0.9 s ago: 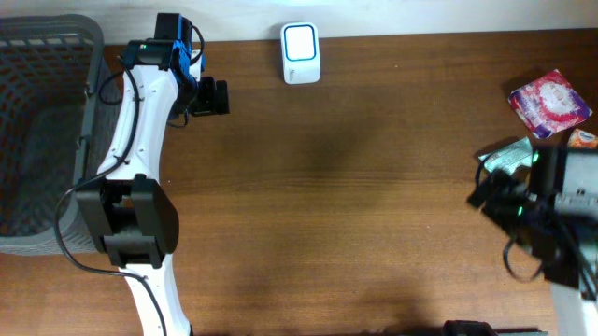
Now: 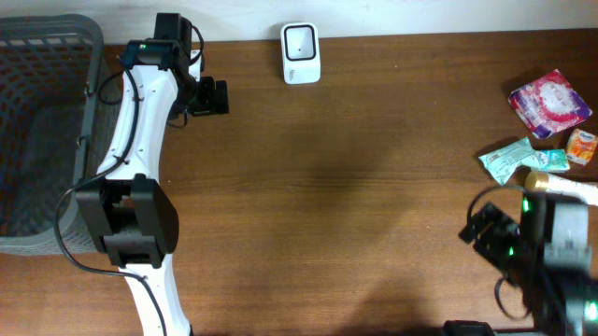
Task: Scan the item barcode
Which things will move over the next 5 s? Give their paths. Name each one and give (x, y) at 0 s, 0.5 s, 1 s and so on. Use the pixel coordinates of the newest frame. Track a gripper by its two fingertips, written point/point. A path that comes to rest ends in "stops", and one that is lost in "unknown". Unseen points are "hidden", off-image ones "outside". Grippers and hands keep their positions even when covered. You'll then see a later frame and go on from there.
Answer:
robot's left gripper: (178, 115)/(222, 108) (178, 115)/(222, 108) (178, 115)/(222, 108) (178, 115)/(222, 108) (178, 115)/(222, 108) (177, 115)/(222, 108) (177, 115)/(222, 108) (177, 115)/(221, 108) (162, 115)/(216, 109) (175, 211)/(228, 213) (158, 221)/(209, 217)
robot's right gripper: (474, 219)/(518, 255) (440, 216)/(487, 227) (424, 201)/(468, 203) (435, 193)/(481, 196) (427, 201)/(473, 202) stops

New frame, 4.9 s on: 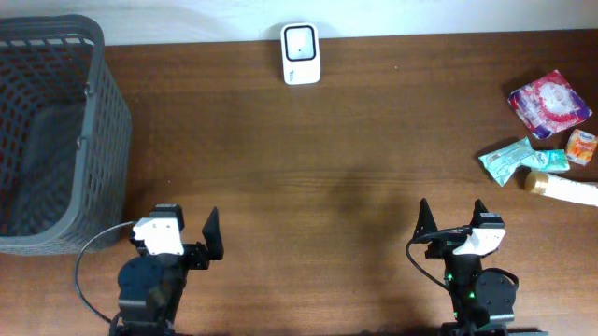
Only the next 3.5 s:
robot's left gripper: (163, 217)/(213, 215) (140, 218)/(191, 212) (140, 222)/(192, 216) stops

